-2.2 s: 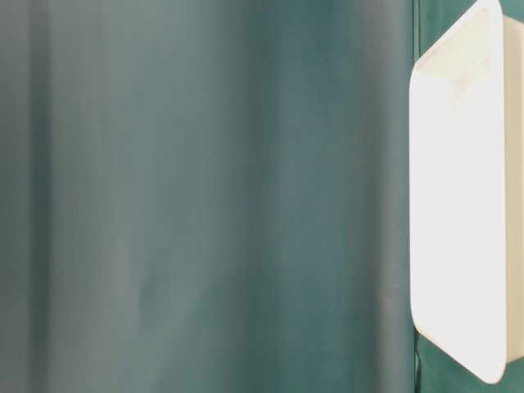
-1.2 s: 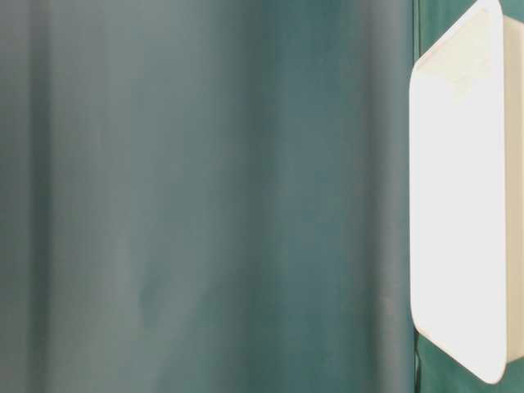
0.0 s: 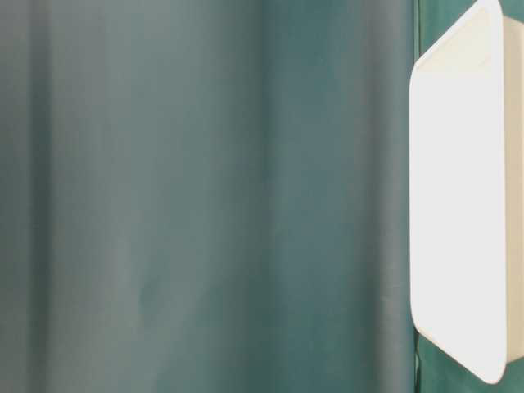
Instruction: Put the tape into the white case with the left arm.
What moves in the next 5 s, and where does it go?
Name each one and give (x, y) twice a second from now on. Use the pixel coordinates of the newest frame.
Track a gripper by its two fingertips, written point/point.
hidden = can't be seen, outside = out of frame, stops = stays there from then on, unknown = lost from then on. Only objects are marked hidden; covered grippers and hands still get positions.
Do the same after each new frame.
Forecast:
robot's left gripper: outside outside outside outside (271, 371)/outside (323, 352)/outside (340, 376)/outside outside outside outside outside

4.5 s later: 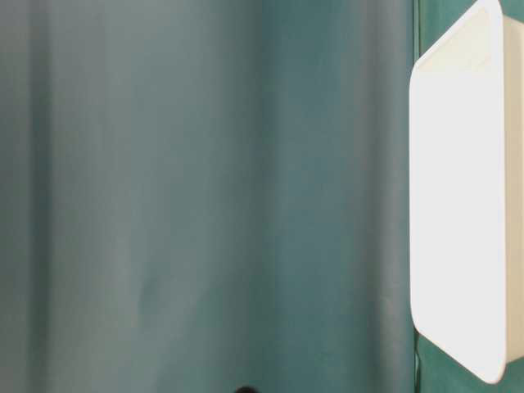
white tape roll: hidden hidden hidden hidden hidden (522, 390) (453, 336) (405, 294) (427, 286) (452, 278) (458, 277)
robot's left gripper: outside outside outside outside outside outside (412, 318)/(421, 322) (381, 297)/(388, 294) (399, 289)/(406, 286) (391, 295)/(417, 282) (365, 308)/(391, 302)

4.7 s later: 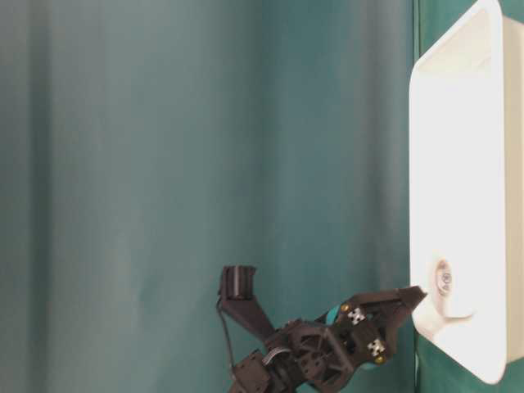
robot's left gripper: (392, 302)/(418, 290) (343, 315)/(369, 319) (324, 368)/outside outside outside (346, 337)/outside (372, 258)/(404, 317) (458, 168)/outside outside outside outside

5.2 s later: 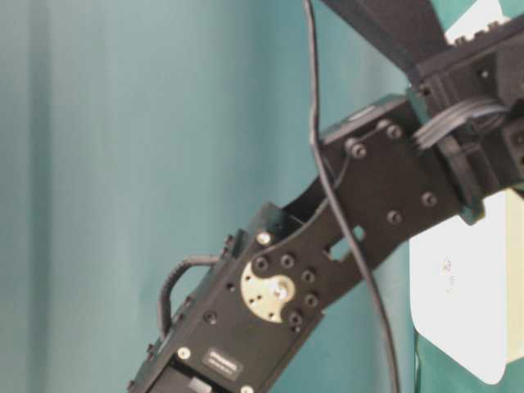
red tape roll: hidden hidden hidden hidden (522, 128) (487, 201) (447, 285) (449, 303) (460, 296) (478, 286) (486, 282)
robot's left gripper: outside outside outside outside (519, 110)/outside (440, 201)/(451, 200) (409, 285)/(417, 286) (422, 294)/(432, 294) (429, 293)/(444, 293) (422, 293)/(454, 293) (388, 279)/(421, 290)

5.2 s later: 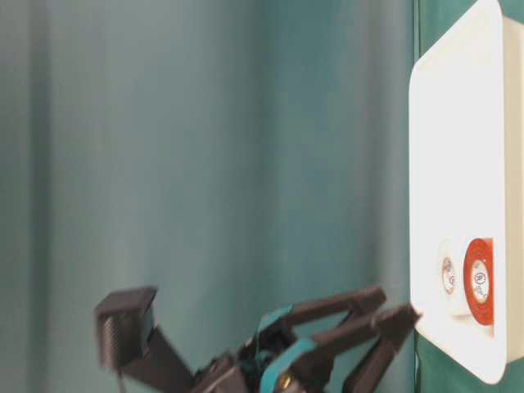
robot's left gripper: (374, 292)/(405, 313) (349, 372)/outside outside outside outside (362, 326)/(392, 381) (402, 200)/(447, 227) (495, 136)/outside outside outside outside

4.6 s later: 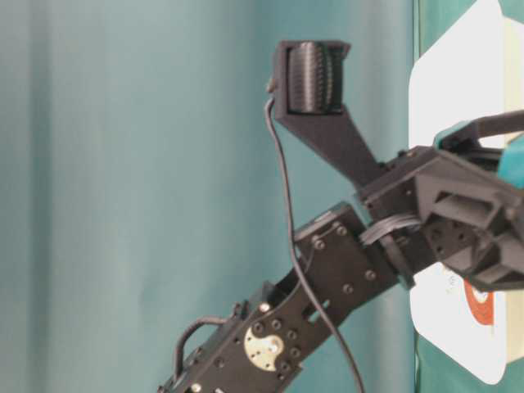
teal tape roll: hidden hidden hidden hidden (515, 167) (471, 179) (413, 203) (417, 203) (418, 195) (448, 190) (468, 188)
robot's left gripper: outside outside outside outside (520, 165)/outside (468, 167)/(486, 172) (415, 194)/(426, 194) (419, 194)/(430, 194) (421, 186)/(432, 185) (414, 189)/(454, 185) (396, 204)/(436, 209)

